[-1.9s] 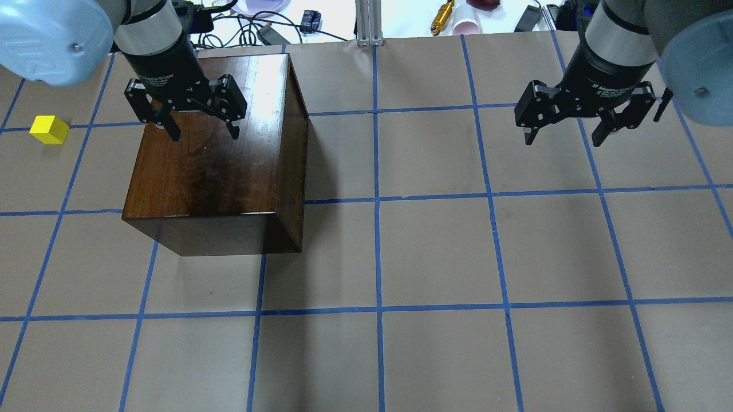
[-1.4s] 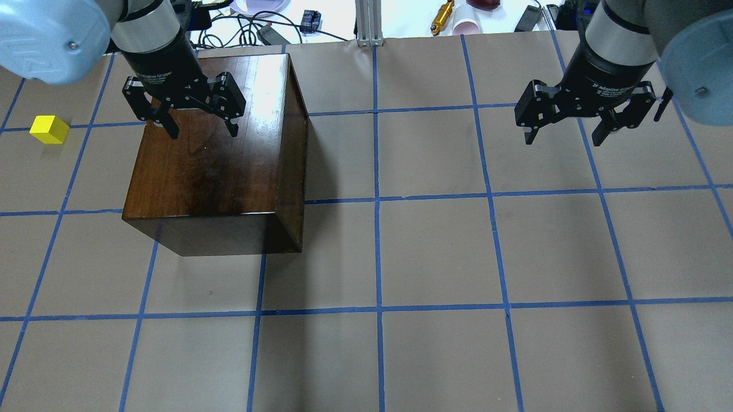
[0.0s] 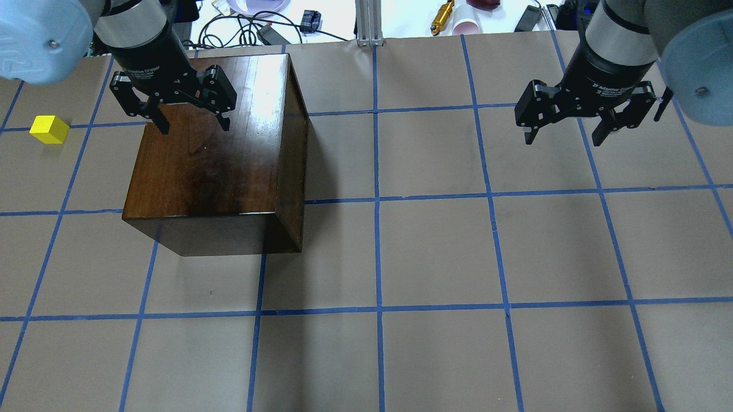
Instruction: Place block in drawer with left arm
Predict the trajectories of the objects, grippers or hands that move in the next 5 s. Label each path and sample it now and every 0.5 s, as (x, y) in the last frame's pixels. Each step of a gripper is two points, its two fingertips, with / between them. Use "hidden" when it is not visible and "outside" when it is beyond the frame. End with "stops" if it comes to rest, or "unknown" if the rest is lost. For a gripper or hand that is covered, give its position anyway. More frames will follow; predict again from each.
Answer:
wooden drawer: hidden hidden hidden hidden hidden hidden hidden hidden (165, 150) (158, 150) (149, 151)
robot's left gripper: (166, 129)/(221, 125) (120, 115)/(174, 105) (62, 109)/(110, 100) (66, 117)/(104, 112) (95, 132)/(127, 130) (115, 144)/(143, 141) (120, 149)/(148, 146) (124, 154)/(151, 151) (125, 155)/(152, 151) (114, 151)/(142, 151) (104, 154)/(131, 154)

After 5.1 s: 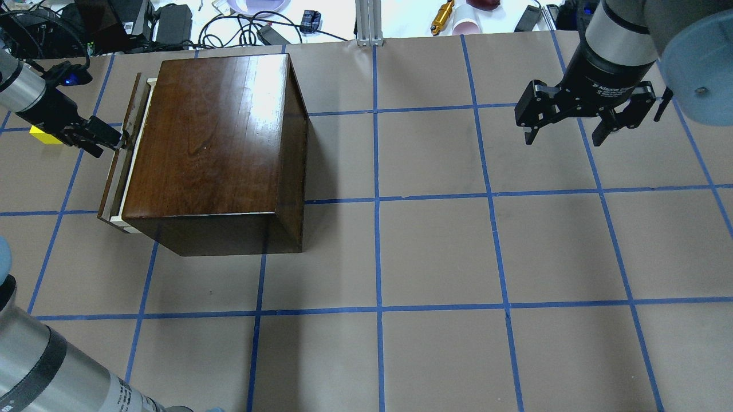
wooden drawer: (147, 151) (136, 152) (129, 152) (124, 152) (123, 153) stops
robot's left gripper: (101, 155)/(127, 155) (92, 151)/(117, 153) (84, 144)/(109, 148) (77, 139)/(102, 144) (76, 145)/(100, 149) (68, 140)/(91, 145) (60, 134)/(83, 142) (34, 126)/(59, 134) (15, 120)/(47, 127) (15, 119)/(48, 124) (26, 127)/(59, 129)

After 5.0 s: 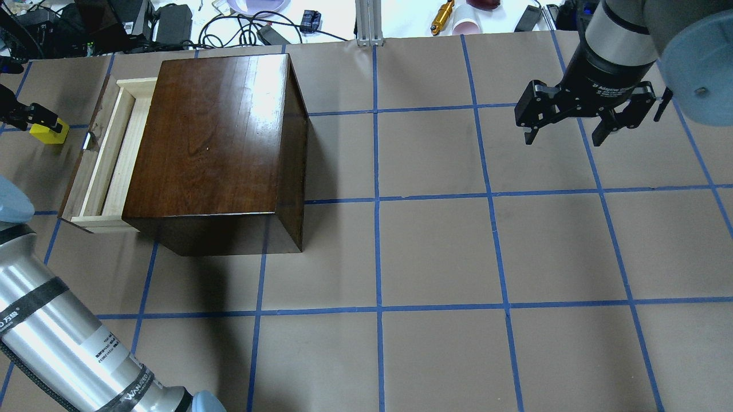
yellow block: (49, 129) (49, 129) (34, 112) (19, 77) (63, 71) (89, 87) (115, 118) (126, 134) stops
robot's left gripper: (26, 127)/(58, 129) (38, 131)/(58, 132) (26, 117)/(46, 118) (3, 80)/(25, 80) (47, 71)/(71, 67) (89, 103)/(111, 98) (109, 127)/(130, 122) (121, 137)/(141, 132) (105, 133)/(141, 125) (92, 122)/(131, 112) (97, 91)/(143, 85)

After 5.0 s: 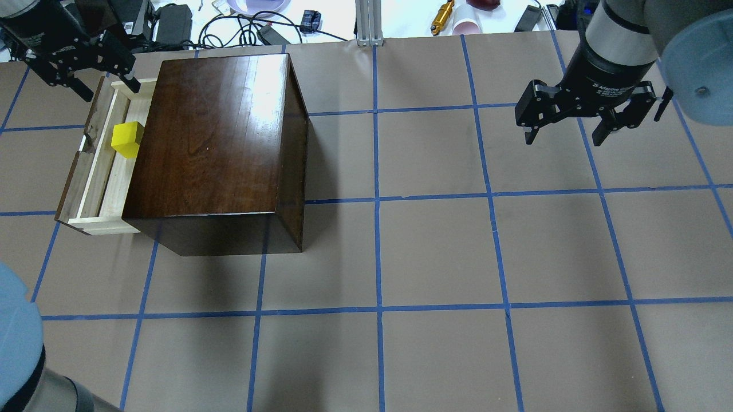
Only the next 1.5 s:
robot's left gripper: (97, 92)/(143, 86) (147, 84)/(199, 79) (186, 109)/(239, 104) (185, 127)/(238, 122)

